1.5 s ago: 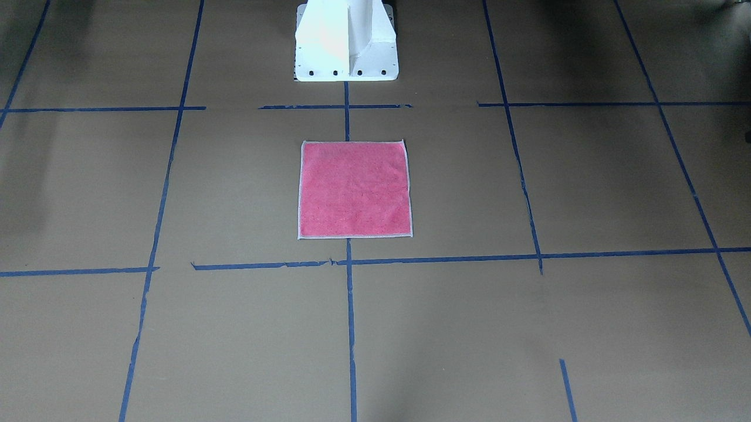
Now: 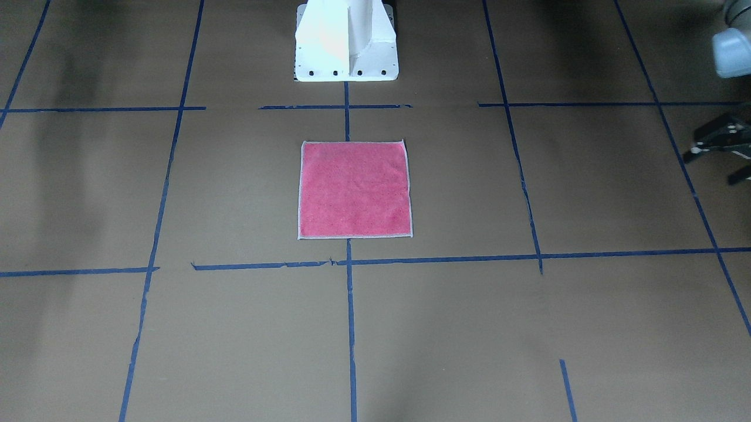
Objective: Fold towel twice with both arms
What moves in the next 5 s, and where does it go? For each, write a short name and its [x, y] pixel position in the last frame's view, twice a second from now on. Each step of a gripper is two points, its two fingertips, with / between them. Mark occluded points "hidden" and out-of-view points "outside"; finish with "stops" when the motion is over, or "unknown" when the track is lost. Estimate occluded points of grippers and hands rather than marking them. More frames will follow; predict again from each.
robot's left gripper: [726, 181]/[683, 161] [584, 160]/[544, 151] [473, 135]/[435, 134] [427, 118]/[394, 120] [412, 132]/[388, 136] [409, 140]/[389, 144] [410, 143]/[393, 147] [401, 146]/[399, 146] stops
robot's right gripper: outside [86, 149]/[42, 153] [204, 143]/[165, 140] [274, 137]/[242, 127] [304, 136]/[277, 124] [314, 138]/[288, 127] [314, 137]/[289, 125] [314, 136]/[288, 124] [316, 140]/[291, 128] [314, 145]/[296, 135] [312, 148]/[298, 140]

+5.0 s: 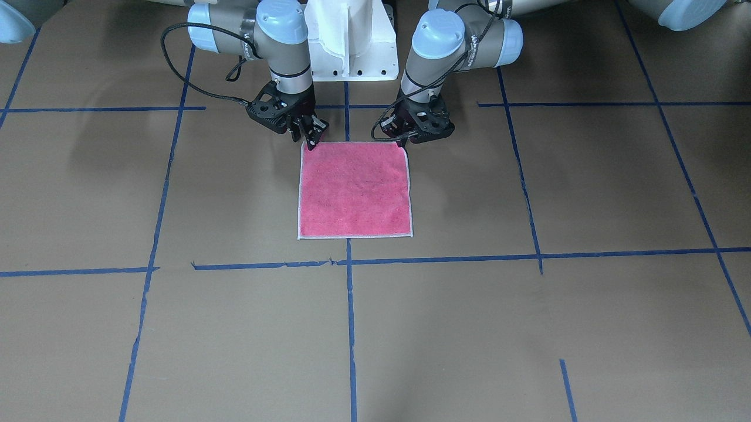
pink and grey towel: [354, 190] [354, 187] [354, 184] [352, 166] [350, 157] [352, 168] [354, 178] [353, 181] stops
robot's left gripper: [400, 145]/[399, 145] [400, 145]/[399, 145] [395, 136]/[394, 136] [388, 97]/[388, 97] [396, 124]/[395, 124] [404, 158]/[404, 158] [409, 178]/[409, 178] [424, 188]/[404, 192] [428, 164]/[389, 168] [420, 155]/[386, 159] [418, 161]/[390, 166]
robot's right gripper: [312, 148]/[298, 140] [310, 147]/[304, 143] [308, 130]/[308, 130] [300, 106]/[300, 106] [295, 129]/[295, 129] [306, 164]/[306, 164] [300, 181]/[299, 180] [308, 205]/[290, 196] [287, 208]/[247, 195] [214, 203]/[169, 199] [196, 192]/[148, 189]

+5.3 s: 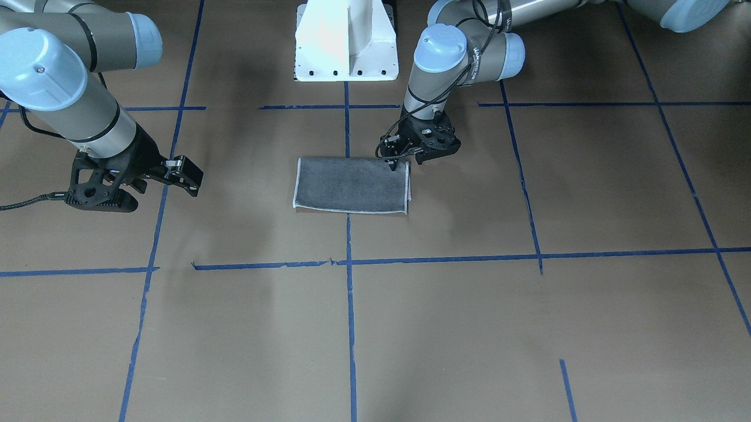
pink and grey towel: [351, 185] [352, 185] [353, 184] [347, 186] [338, 188] [327, 189] [316, 190] stops
robot's left gripper: [417, 163]/[392, 168] [412, 163]/[395, 168] [402, 165]/[401, 165] [384, 163]/[383, 163] [332, 173]/[331, 173] [296, 174]/[295, 174] [293, 167]/[280, 168] [325, 168]/[283, 168] [440, 196]/[396, 188] [596, 218]/[550, 202] [750, 190]/[702, 174]
robot's right gripper: [195, 192]/[147, 189] [195, 191]/[147, 188] [193, 191]/[146, 188] [189, 188]/[141, 186] [172, 181]/[125, 180] [161, 182]/[113, 180] [160, 182]/[112, 181] [150, 184]/[101, 183] [61, 181]/[5, 186] outside outside

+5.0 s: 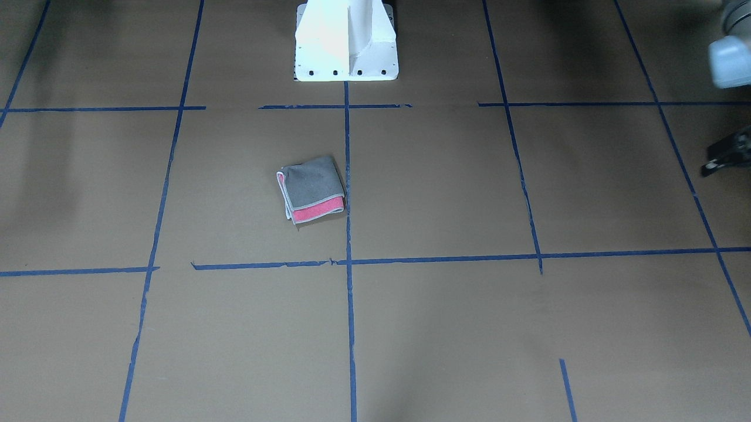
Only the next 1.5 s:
robot's left gripper: [750, 190]/[702, 174] outside/[746, 143] outside/[748, 138] outside/[750, 138]

